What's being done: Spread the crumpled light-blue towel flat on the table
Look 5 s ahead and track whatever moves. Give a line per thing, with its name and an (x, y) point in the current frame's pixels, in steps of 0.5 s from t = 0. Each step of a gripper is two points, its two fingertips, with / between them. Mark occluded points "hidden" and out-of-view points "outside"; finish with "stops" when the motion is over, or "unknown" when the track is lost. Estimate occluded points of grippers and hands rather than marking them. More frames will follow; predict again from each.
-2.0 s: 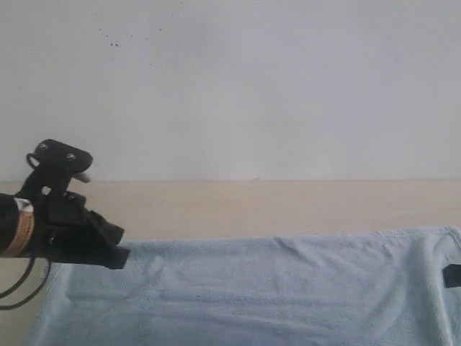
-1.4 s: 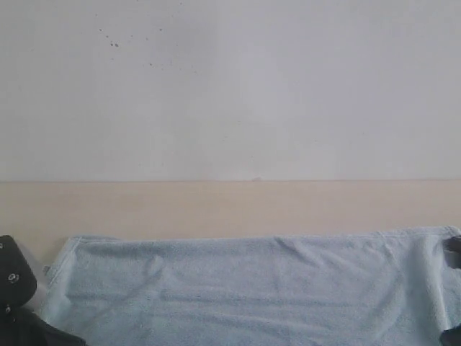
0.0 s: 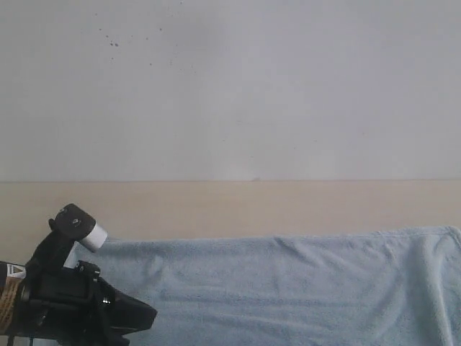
robot's left gripper: (152, 317)/(154, 318) (167, 307)/(169, 309) (176, 296)/(177, 297) (176, 297)/(177, 299) (125, 300)/(127, 302) (101, 289)/(103, 291) (52, 282)/(55, 283) outside outside outside outside
robot's right gripper: outside outside outside outside outside outside outside (391, 323)/(392, 322) (365, 318)/(366, 318) (362, 313)/(363, 313) (358, 307)/(359, 307)

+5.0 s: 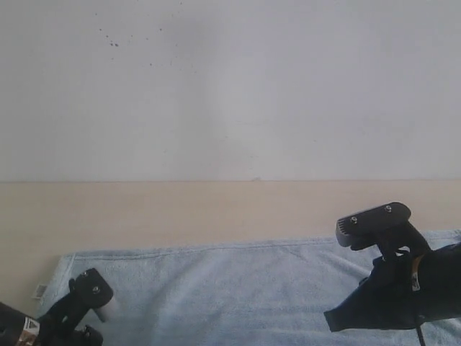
robot's left gripper: outside (63, 258)/(66, 259) outside outside outside outside stops
robot's right gripper: (358, 307)/(359, 307) (348, 288)/(349, 288) (450, 149)/(451, 149) outside outside outside outside outside outside outside outside

